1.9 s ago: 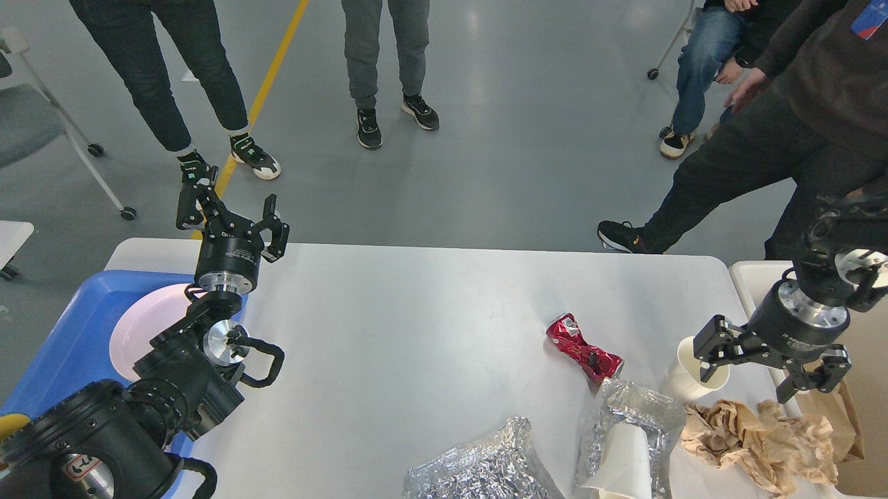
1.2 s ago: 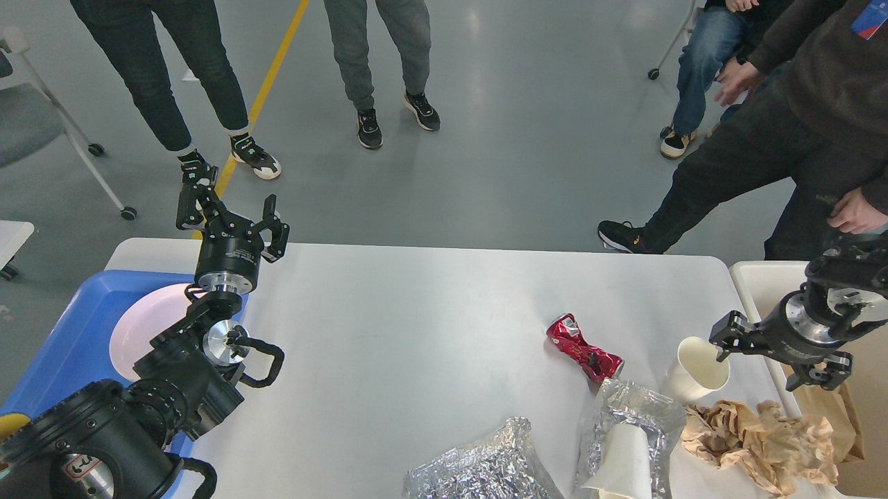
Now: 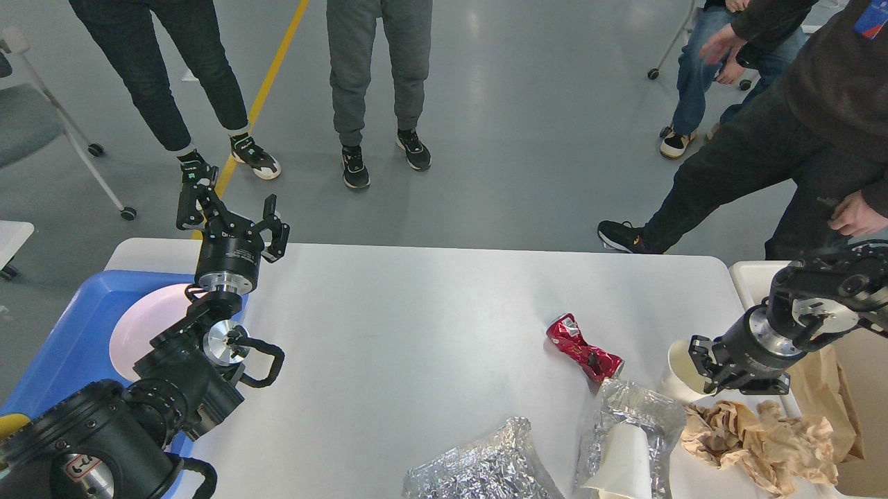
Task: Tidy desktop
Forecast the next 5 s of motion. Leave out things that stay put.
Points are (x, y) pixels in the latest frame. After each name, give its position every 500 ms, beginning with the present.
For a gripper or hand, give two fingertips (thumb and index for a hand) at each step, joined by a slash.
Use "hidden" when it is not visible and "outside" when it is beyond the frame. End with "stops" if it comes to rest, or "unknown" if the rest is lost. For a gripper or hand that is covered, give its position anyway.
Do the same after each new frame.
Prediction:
white paper cup: (687, 371) (671, 354) (693, 263) (740, 184) hidden hidden hidden hidden hidden hidden hidden
right gripper: (702, 380)/(712, 390) (693, 361)/(701, 369) (722, 270)/(730, 277) (770, 193)/(777, 200) outside outside outside outside (872, 320)/(887, 337) (854, 284)/(887, 304) (813, 253)/(868, 297)
hand on the left: (713, 60)/(701, 58) (733, 100)/(721, 101) (718, 78)/(706, 76) (711, 65)/(699, 63) (717, 78)/(704, 78) (740, 109)/(728, 113) (730, 92)/(717, 95) (731, 89)/(719, 93) (737, 100)/(727, 105) (716, 63)/(704, 65) (716, 65)/(704, 68)
hand on the right: (835, 211)/(830, 226) (845, 212)/(839, 226) (853, 213)/(846, 228) (841, 213)/(836, 227) (839, 212)/(833, 226) (839, 213)/(833, 227) (842, 216)/(836, 229) (840, 216)/(835, 229) (836, 213)/(830, 227) stops

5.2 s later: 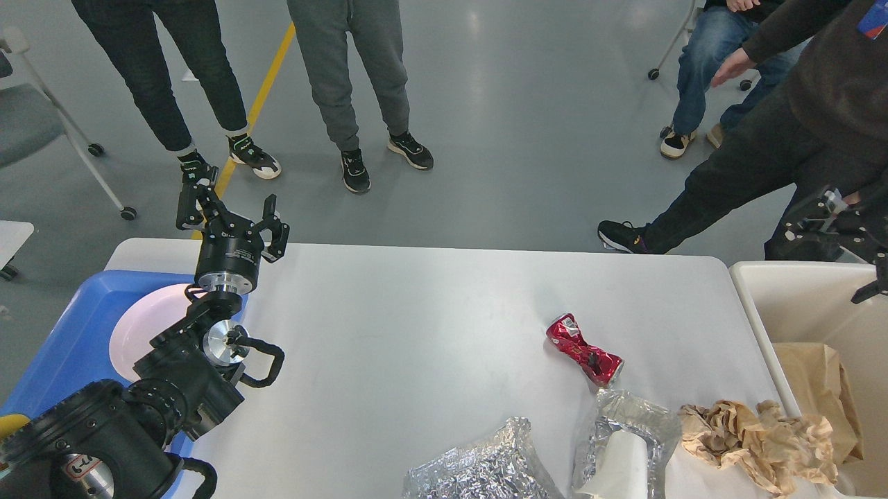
right gripper: (788, 240)/(853, 301) (714, 246)/(782, 294) (679, 260)/(750, 300) (712, 270)/(785, 311) (731, 281)/(805, 321) (739, 291)/(815, 333) (757, 308)/(834, 353) (828, 364)/(879, 401) (812, 409)/(882, 452) (775, 415)/(849, 461) (743, 396)/(815, 438)
hand on the left: (723, 80)/(710, 86) (719, 71)/(707, 75) (735, 92)/(724, 97) (730, 88)/(719, 91) (732, 90)/(722, 94) (746, 112)/(735, 118) (744, 114)/(733, 122) (740, 108)/(729, 115) (745, 117)/(733, 125) stops
hand on the right: (837, 205)/(830, 219) (836, 211)/(830, 224) (837, 214)/(831, 228) outside outside outside (814, 216)/(809, 229) (871, 242)/(867, 251) (852, 217)/(848, 226) (847, 210)/(843, 221) (848, 208)/(842, 218)

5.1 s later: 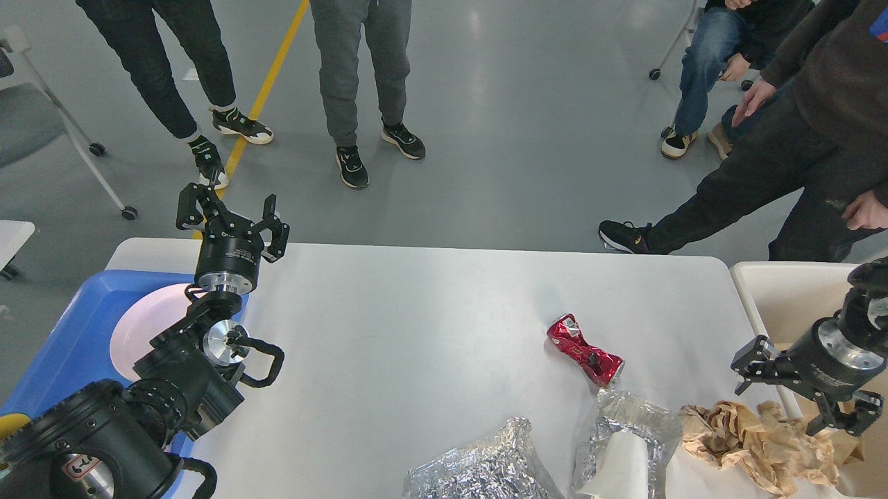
crumpled brown paper: (759, 444) (759, 444) (758, 447) (758, 455) (746, 452) (754, 402) (767, 290) (781, 178) (838, 187) (879, 291) (877, 335)
right gripper: (737, 392)/(809, 432) (739, 416)/(813, 458) (749, 433)/(813, 474) (755, 455)/(794, 481) (756, 453)/(779, 466) (771, 393)/(786, 402) (789, 281)/(803, 290) (807, 170)/(819, 178) outside outside outside

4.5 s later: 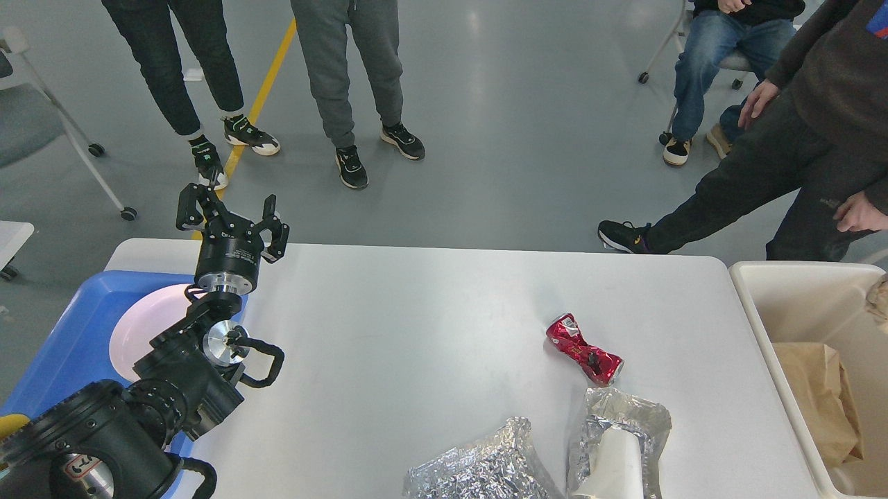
crumpled brown paper: (881, 299) (877, 337) (873, 375) (870, 403) (869, 401) (864, 455) (873, 467) stops
flat brown paper bag: (819, 403) (819, 403) (819, 403) (819, 403) (819, 403) (826, 413) (835, 423) stops
right gripper: outside outside outside outside outside outside outside (828, 244)/(884, 270) (726, 224)/(792, 249) (637, 218)/(711, 239) (618, 239)/(692, 257)

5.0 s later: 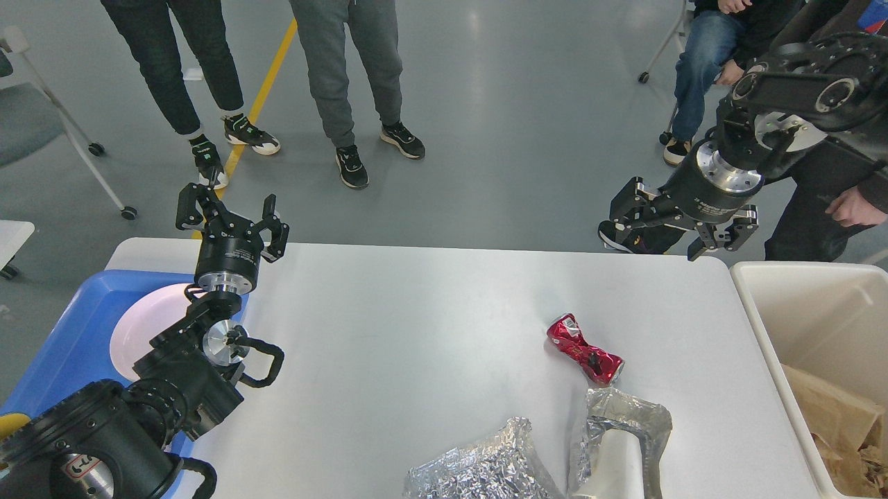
right gripper: (617, 240)/(691, 258) (575, 268)/(641, 275) (579, 296)/(640, 283) (575, 318)/(637, 308) (565, 310)/(626, 312) (563, 327)/(612, 317) (549, 350)/(598, 335) (538, 368)/(591, 345) (549, 371)/(593, 347) (561, 374)/(597, 348) (568, 374)/(596, 349)

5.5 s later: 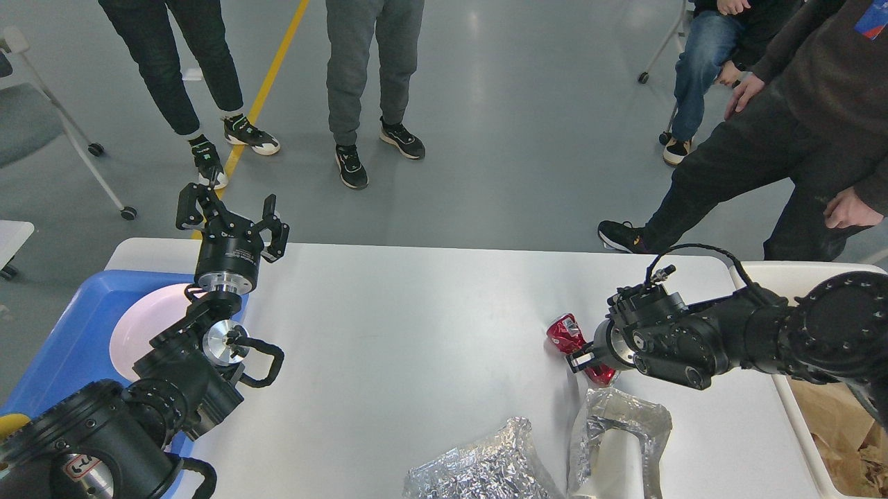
crushed red can: (584, 349) (586, 356) (570, 314) (580, 276) (687, 210) (825, 225) hidden hidden (863, 380) (800, 393) hidden
right gripper: (573, 366)/(591, 348) (573, 367)/(594, 353) (558, 314)/(579, 306) (572, 268)/(590, 264) (681, 202)/(698, 200) (818, 211)/(835, 213) outside outside (841, 363)/(871, 370) (838, 359)/(864, 370) (827, 320)/(846, 327)

